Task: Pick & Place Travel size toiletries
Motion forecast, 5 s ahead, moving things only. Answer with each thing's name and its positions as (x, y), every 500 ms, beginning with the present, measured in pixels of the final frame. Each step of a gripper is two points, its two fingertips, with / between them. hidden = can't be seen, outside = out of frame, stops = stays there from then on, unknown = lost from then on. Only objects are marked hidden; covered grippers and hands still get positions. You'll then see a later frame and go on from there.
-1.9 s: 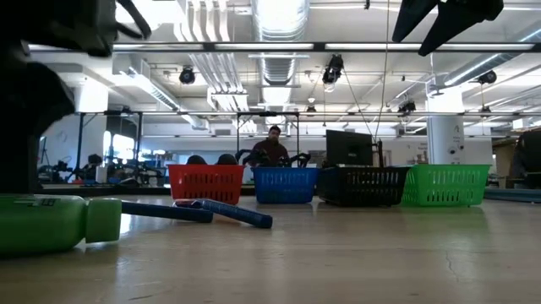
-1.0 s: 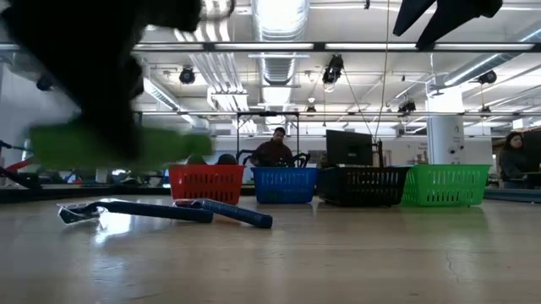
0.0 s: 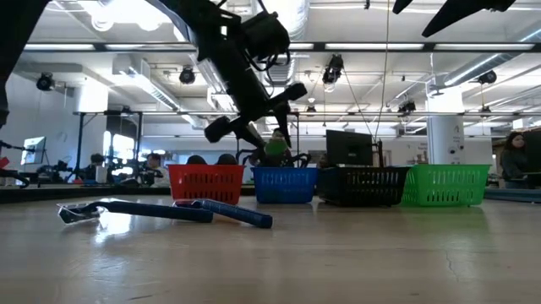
blue disposable razor: (223, 212) (223, 212) (223, 212) (223, 212) (223, 212) (303, 140) (389, 114) (426, 156) hidden hidden hidden
robot's left gripper: (270, 152)/(286, 144) (278, 121)/(297, 106) (152, 51)/(160, 26) (116, 55)/(112, 26) (118, 44)/(106, 16) (120, 38)/(107, 11) (136, 28)/(130, 4) (147, 30)/(145, 7) (148, 35)/(145, 13) (133, 54)/(123, 33) (138, 133)/(111, 124)
robot's right gripper: (395, 14)/(424, 36) (394, 19)/(417, 44) (296, 65)/(323, 107) (216, 172)/(264, 186) (231, 232)/(258, 226) (278, 177)/(281, 177) (411, 104)/(414, 104) (433, 165)/(441, 165) (370, 120)/(393, 129) (323, 102)/(336, 111) (350, 90)/(364, 99)

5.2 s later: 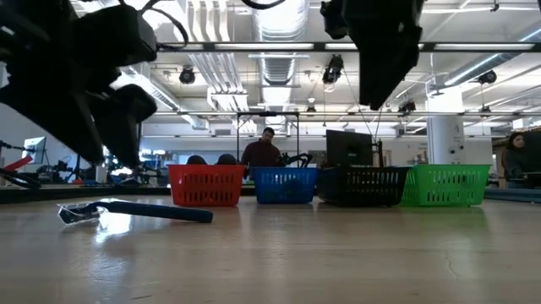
blue disposable razor: (134, 211) (134, 211) (135, 212) (185, 95) (232, 41) (249, 26) (260, 21) (265, 26) (276, 46) (407, 97) (425, 159)
robot's left gripper: (136, 161)/(103, 156) (133, 214)/(103, 221) (135, 219)/(129, 221) (180, 107)/(178, 105) (230, 46)/(230, 44) (263, 28)/(263, 26) (266, 26)/(266, 23) (269, 36)/(268, 34) (273, 37)/(272, 24) (247, 43)/(247, 22) (240, 38)/(239, 17)
robot's right gripper: (364, 104)/(374, 110) (371, 106)/(379, 108) (366, 86)/(374, 97) (325, 12)/(329, 41) outside/(302, 21) outside/(300, 22) (299, 0)/(303, 21) (302, 6)/(302, 10) (307, 25)/(308, 29) (416, 76)/(419, 77) (433, 144)/(437, 144)

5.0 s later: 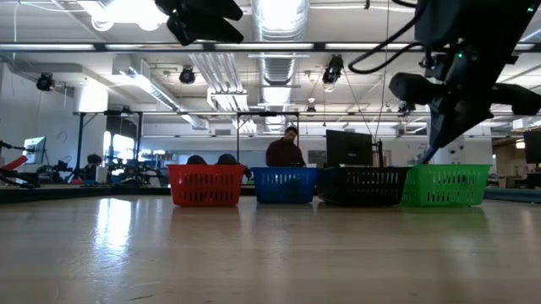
robot's left gripper: (240, 38)/(239, 17) (236, 43)/(236, 24) (215, 62)/(213, 45) (192, 18)/outside outside outside (118, 19)/outside (125, 46)/(110, 22) (130, 87)/(122, 70) (132, 94)/(124, 77) (141, 88)/(139, 70)
robot's right gripper: (433, 144)/(437, 144) (427, 148)/(443, 149) (408, 126)/(434, 131) (330, 13)/(344, 28) outside/(300, 21) outside/(348, 20) outside/(393, 19) outside/(405, 32) (433, 1)/(403, 49) (431, 7)/(404, 52) (444, 3)/(418, 43)

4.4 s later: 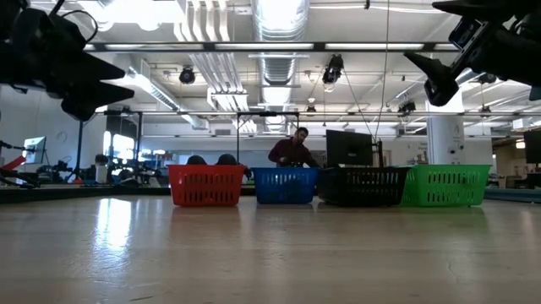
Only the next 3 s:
robot's left gripper: (130, 98)/(122, 82) (140, 86)/(136, 67) (142, 92)/(143, 76) stops
robot's right gripper: (431, 6)/(403, 53) (440, 5)/(414, 46) outside/(429, 26) outside/(430, 27) outside/(432, 25) outside/(429, 32) outside/(427, 35)

